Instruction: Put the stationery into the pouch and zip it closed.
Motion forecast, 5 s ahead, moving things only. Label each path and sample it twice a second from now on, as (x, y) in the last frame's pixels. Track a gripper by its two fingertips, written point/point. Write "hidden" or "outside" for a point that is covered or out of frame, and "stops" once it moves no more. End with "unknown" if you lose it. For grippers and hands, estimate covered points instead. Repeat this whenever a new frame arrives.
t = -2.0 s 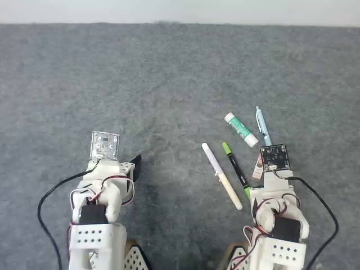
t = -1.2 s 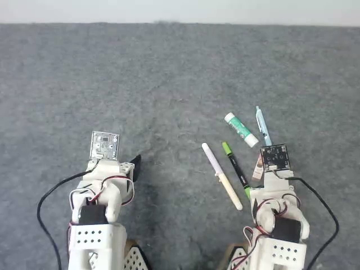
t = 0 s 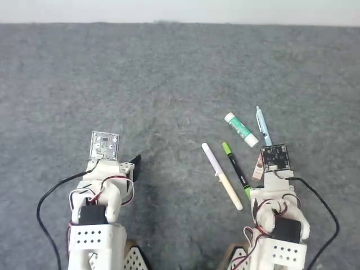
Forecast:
blue mesh zipper pouch: hidden hidden hidden hidden hidden hidden hidden hidden hidden (182, 153) (184, 138)
left gripper: (114, 154)/(140, 155) (114, 154)/(140, 155) (114, 154)/(140, 155) (114, 154)/(140, 155) (114, 154)/(140, 155) (114, 154)/(140, 155) (114, 154)/(140, 155) (114, 154)/(140, 155) (115, 154)/(140, 155) (115, 154)/(141, 155) (122, 161)/(147, 165)

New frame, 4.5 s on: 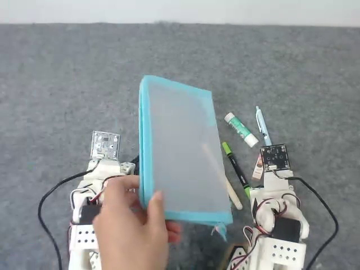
blue mesh zipper pouch: (182, 153) (184, 138) (186, 123) stops
left gripper: (115, 154)/(141, 155) (122, 161)/(147, 165) (129, 169)/(154, 175) (129, 169)/(154, 175) (129, 169)/(155, 175) (129, 169)/(155, 175) (129, 169)/(155, 176) (122, 168)/(148, 173) (92, 161)/(115, 158) (84, 161)/(103, 157) (84, 161)/(103, 157)
right gripper: (263, 170)/(269, 170) (263, 170)/(269, 170) (263, 170)/(269, 170) (263, 170)/(269, 170) (263, 170)/(269, 170) (263, 170)/(269, 170) (263, 170)/(269, 170) (263, 170)/(268, 169) (250, 163)/(256, 161) (195, 153)/(204, 147) (181, 171)/(195, 162)

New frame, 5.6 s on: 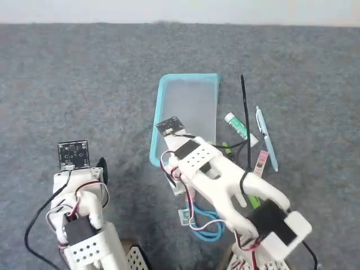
blue mesh zipper pouch: (185, 122) (186, 116) (188, 109) (189, 101) (189, 100) (189, 100) (190, 96) (191, 95) (189, 104) stops
left gripper: (84, 161)/(103, 157) (84, 161)/(103, 157) (84, 161)/(103, 157) (84, 161)/(103, 157) (84, 161)/(103, 157) (84, 161)/(103, 157) (86, 161)/(103, 158) (91, 160)/(105, 159) (107, 147)/(123, 151) (123, 126)/(148, 134) (144, 122)/(173, 130)
right gripper: (182, 174)/(192, 168) (200, 164)/(207, 159) (212, 152)/(219, 149) (215, 139)/(224, 135) (199, 151)/(212, 145) (210, 155)/(218, 152) (223, 139)/(229, 137) (233, 126)/(238, 125) (228, 140)/(233, 137) (225, 143)/(230, 140) (217, 137)/(223, 133)

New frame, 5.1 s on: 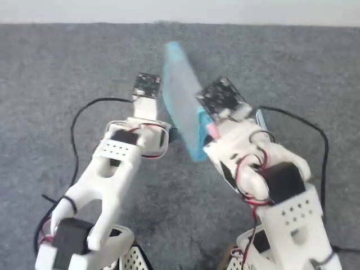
blue mesh zipper pouch: (186, 102) (163, 98) (159, 107) (162, 114) (162, 114) (161, 112) (161, 106) (166, 108) (172, 111) (178, 115) (179, 115)
left gripper: (150, 121)/(179, 129) (148, 123)/(175, 131) (114, 127)/(142, 132) (132, 142)/(163, 152) (146, 147)/(178, 160) (144, 142)/(178, 151) (133, 137)/(170, 143) (131, 137)/(167, 143) (130, 139)/(167, 144) (129, 140)/(166, 146) (127, 137)/(164, 142)
right gripper: (215, 135)/(220, 132) (183, 156)/(188, 152) (187, 160)/(192, 156) (198, 152)/(202, 148) (197, 152)/(201, 149) (196, 154)/(201, 151) (196, 156)/(200, 153) (197, 160)/(202, 156) (199, 164)/(205, 159) (200, 168)/(207, 163) (206, 177)/(219, 169)

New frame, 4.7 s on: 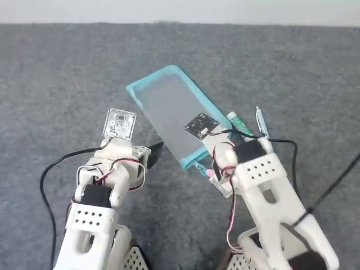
blue mesh zipper pouch: (179, 115) (179, 115) (179, 115) (179, 115) (179, 115) (179, 115) (180, 114) (182, 112) (184, 109) (184, 110) (181, 115)
left gripper: (127, 137)/(164, 142) (127, 137)/(164, 142) (127, 137)/(164, 142) (116, 134)/(154, 135) (116, 134)/(153, 135) (116, 134)/(153, 135) (118, 135)/(154, 136) (121, 136)/(157, 139) (125, 137)/(160, 142) (131, 139)/(166, 146) (141, 141)/(178, 151)
right gripper: (209, 174)/(221, 167) (204, 179)/(218, 171) (204, 169)/(218, 160) (191, 156)/(205, 148) (188, 165)/(202, 157) (194, 170)/(203, 164) (199, 170)/(205, 166) (202, 164)/(207, 160) (204, 157)/(209, 153) (203, 155)/(208, 152) (197, 160)/(201, 157)

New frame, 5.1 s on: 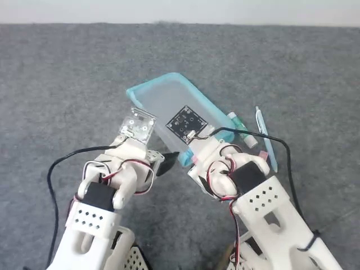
blue mesh zipper pouch: (180, 116) (180, 114) (176, 110) (173, 102) (194, 107) (204, 116) (197, 117) (178, 114) (160, 110) (157, 110) (155, 110)
green and white glue stick: (242, 130) (242, 130) (242, 130) (242, 130) (242, 130) (248, 134) hidden hidden hidden hidden (240, 142)
left gripper: (143, 141)/(180, 152) (149, 142)/(189, 156) (141, 139)/(180, 146) (129, 134)/(169, 138) (121, 132)/(161, 133) (135, 136)/(167, 138) (135, 136)/(159, 138) (126, 134)/(141, 135) (116, 132)/(123, 132) (114, 131)/(120, 132) (112, 131)/(118, 132)
right gripper: (195, 161)/(200, 157) (195, 158)/(200, 154) (197, 161)/(202, 157) (197, 169)/(202, 165) (205, 170)/(209, 166) (199, 177)/(203, 172) (201, 173)/(205, 168) (207, 162)/(213, 158) (213, 151)/(220, 147) (232, 148)/(242, 146) (252, 146)/(264, 145)

